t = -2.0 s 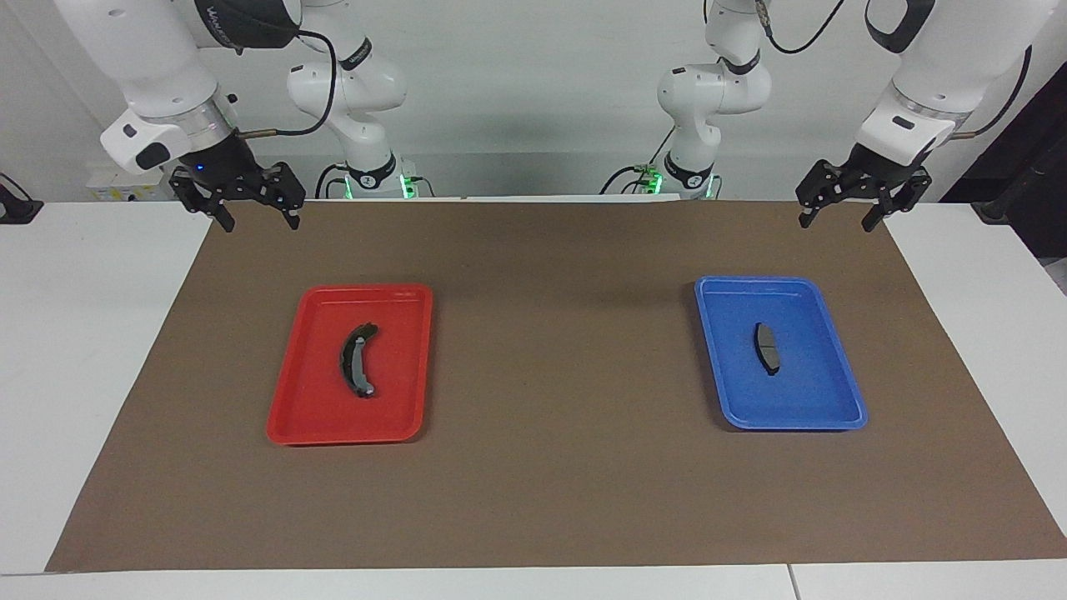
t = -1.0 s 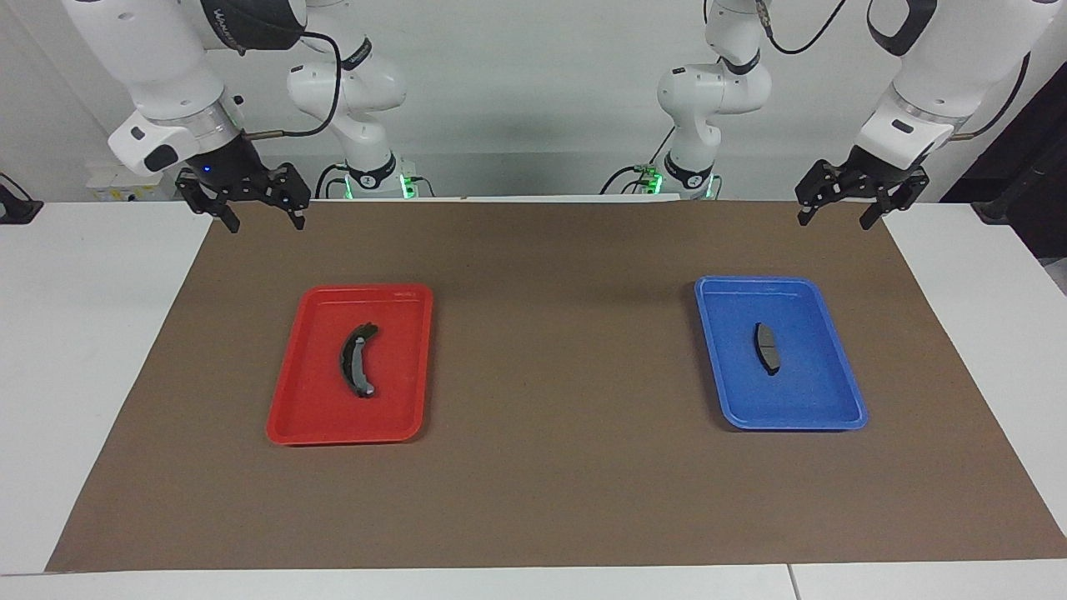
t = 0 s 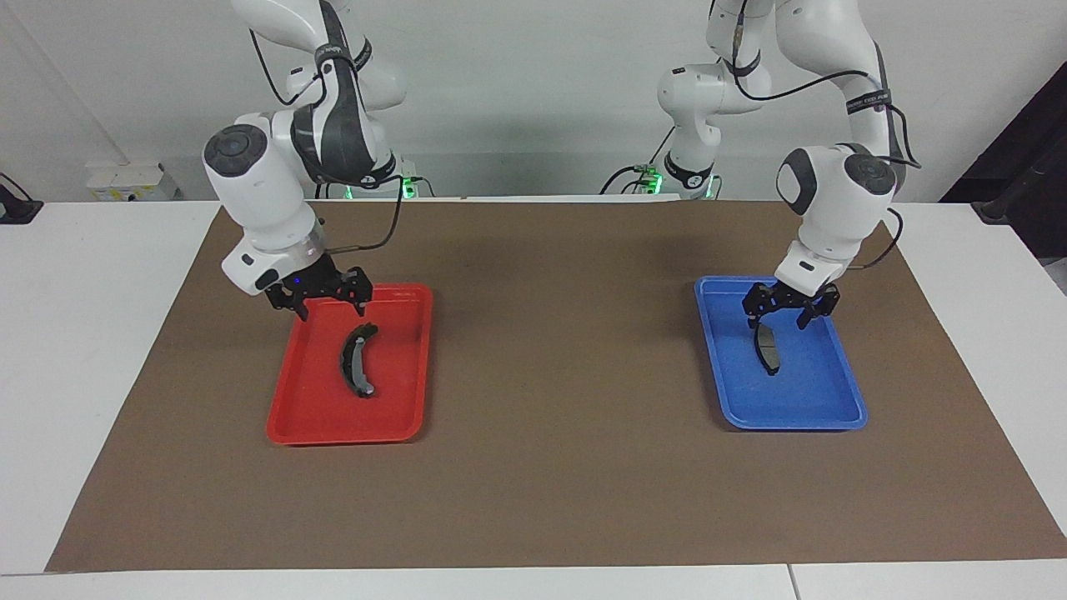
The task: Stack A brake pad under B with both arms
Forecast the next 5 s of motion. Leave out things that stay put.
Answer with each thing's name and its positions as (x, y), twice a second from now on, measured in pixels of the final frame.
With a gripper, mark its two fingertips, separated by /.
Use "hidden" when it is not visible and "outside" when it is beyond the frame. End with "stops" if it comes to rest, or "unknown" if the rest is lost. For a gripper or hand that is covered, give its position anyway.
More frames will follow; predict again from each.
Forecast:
small flat brake pad: (767, 348) (767, 348) (767, 348) (774, 348) (783, 346) (684, 326) (593, 313) (544, 331) (531, 339) stops
robot's left gripper: (755, 327)/(800, 327) (744, 348)/(787, 348) (748, 348)/(786, 347) (762, 346)/(781, 346) (774, 342)/(793, 342) (689, 333)/(709, 332) (580, 305)/(601, 304) (528, 331)/(547, 330) (520, 340)/(538, 338) (520, 340)/(538, 339) (515, 341)/(548, 338)
robot's right gripper: (308, 319)/(360, 315) (322, 346)/(368, 343) (329, 358)/(370, 356) (333, 360)/(371, 358) (335, 360)/(369, 358) (336, 359)/(367, 357) (336, 360)/(363, 358) (340, 359)/(360, 357) (335, 354)/(356, 352) (340, 350)/(362, 347) (341, 348)/(362, 346)

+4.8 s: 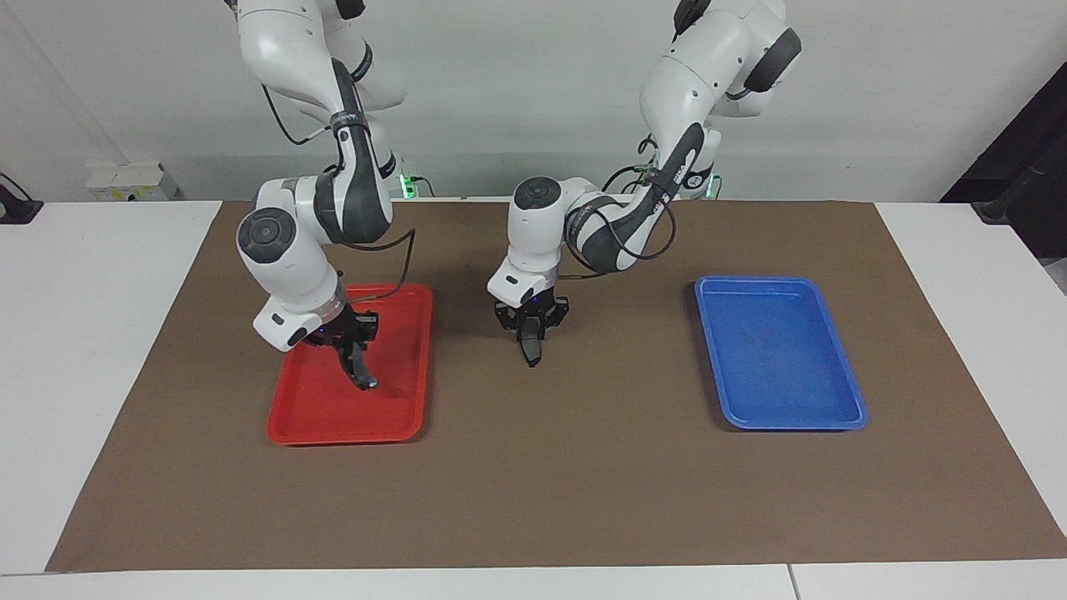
long curved brake pad: (357, 353) (372, 348) (398, 341) (480, 330) (523, 332) (527, 332) stops
robot's left gripper: (519, 341)/(541, 339) (523, 345)/(565, 339) (590, 326)/(639, 318) (707, 285)/(760, 279) (797, 229)/(852, 223) (797, 218)/(852, 214) stops
robot's right gripper: (342, 350)/(363, 347) (341, 348)/(362, 346) (381, 335)/(403, 331) (474, 321)/(495, 320) (507, 331)/(527, 330) (511, 329)/(530, 328) (512, 333)/(531, 333) (510, 337)/(529, 336) (509, 337)/(530, 336) (497, 328)/(543, 326) (389, 291)/(441, 294)

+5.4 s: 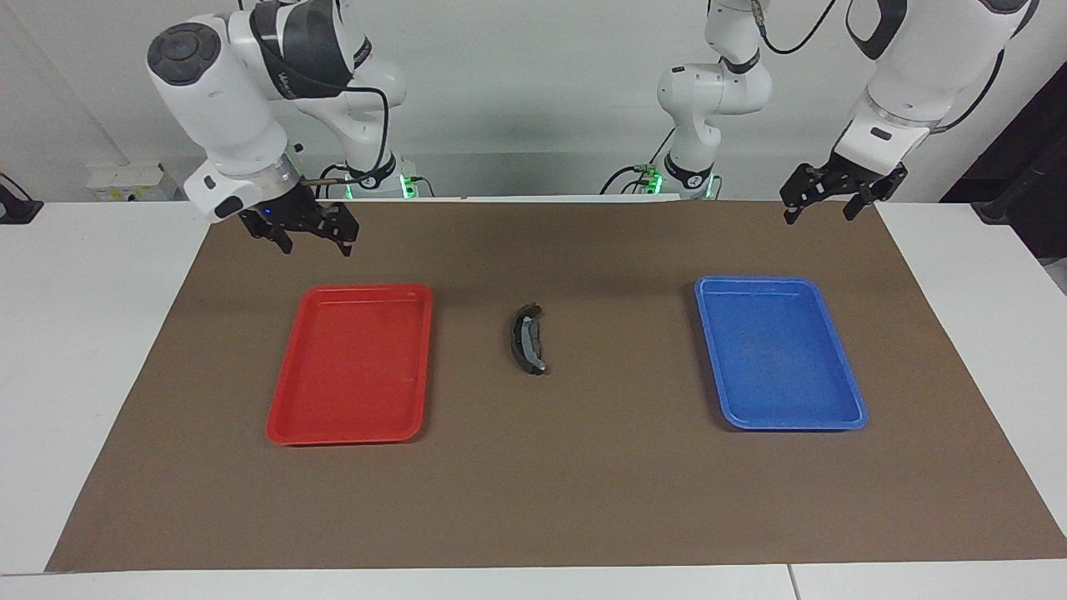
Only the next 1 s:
robot's right gripper: (295, 251)/(349, 254) (239, 219)/(296, 220) (216, 211)/(274, 214)

